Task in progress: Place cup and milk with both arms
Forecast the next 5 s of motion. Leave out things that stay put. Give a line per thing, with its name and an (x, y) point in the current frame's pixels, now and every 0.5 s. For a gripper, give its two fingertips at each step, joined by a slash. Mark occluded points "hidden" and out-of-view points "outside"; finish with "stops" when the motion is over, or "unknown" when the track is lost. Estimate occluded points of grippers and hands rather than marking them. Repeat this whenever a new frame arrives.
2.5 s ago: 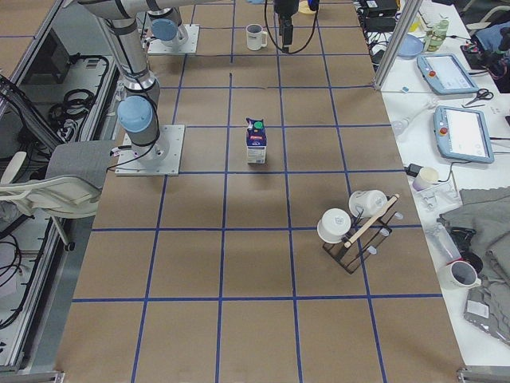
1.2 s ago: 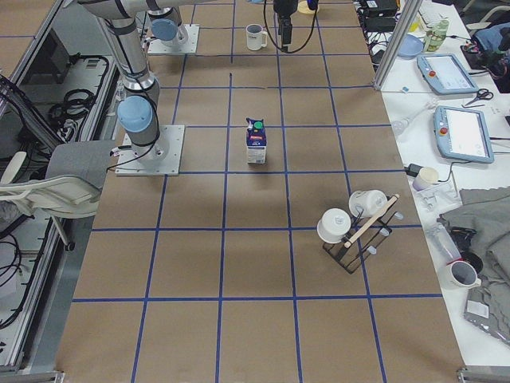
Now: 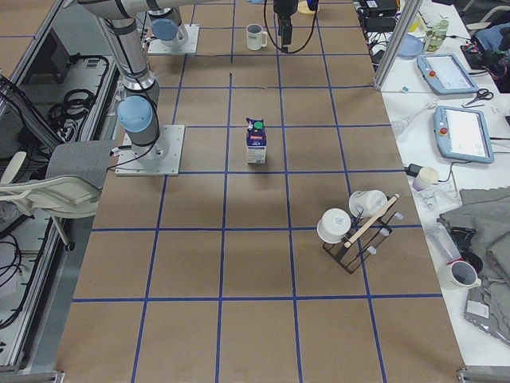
left gripper: (285, 52)/(285, 45) (285, 54)/(285, 48) (286, 65)/(286, 59) (287, 78)/(286, 71) (288, 91)/(287, 84) (283, 100)/(282, 92) (278, 108)/(277, 101) (273, 115)/(273, 108) (270, 121)/(269, 114) (266, 126)/(265, 118) (262, 129)/(261, 121)

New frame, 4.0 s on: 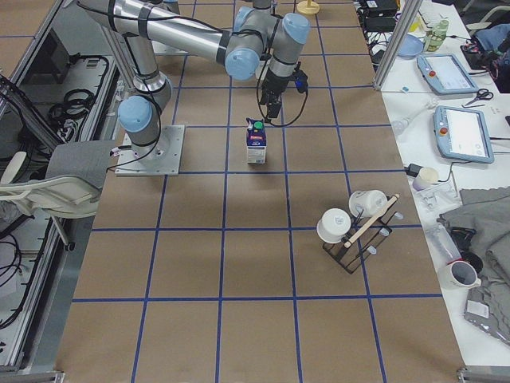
blue and white milk carton: (256, 142) (256, 142) (256, 142) (256, 142) (261, 138) (265, 134) (264, 120) (262, 103) (259, 86) stops
left gripper: (269, 122)/(269, 115) (265, 126)/(265, 118) (262, 130)/(261, 122) (258, 133)/(258, 124) (262, 126)/(261, 119) (265, 120)/(265, 115) (263, 105)/(263, 100) (260, 88)/(260, 83) (258, 71)/(258, 66) (262, 65)/(262, 60) (268, 61)/(268, 55)
right gripper: (261, 37)/(261, 32) (264, 40)/(264, 35) (266, 43)/(266, 39) (268, 47)/(268, 43) (266, 55)/(266, 51) (264, 62)/(264, 58) (263, 66)/(263, 62) (262, 68)/(262, 64) (261, 70)/(261, 66) outside outside

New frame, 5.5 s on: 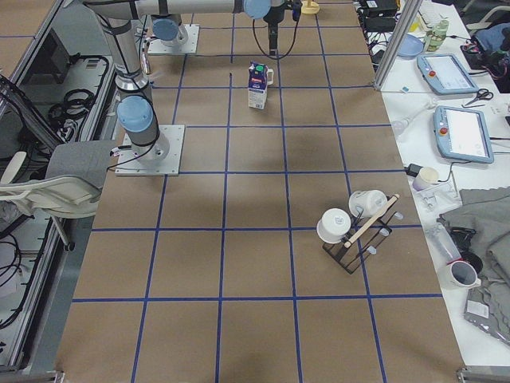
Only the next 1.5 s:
left gripper: (273, 57)/(273, 50) (278, 54)/(278, 48) (283, 51)/(283, 45) (288, 49)/(288, 42)

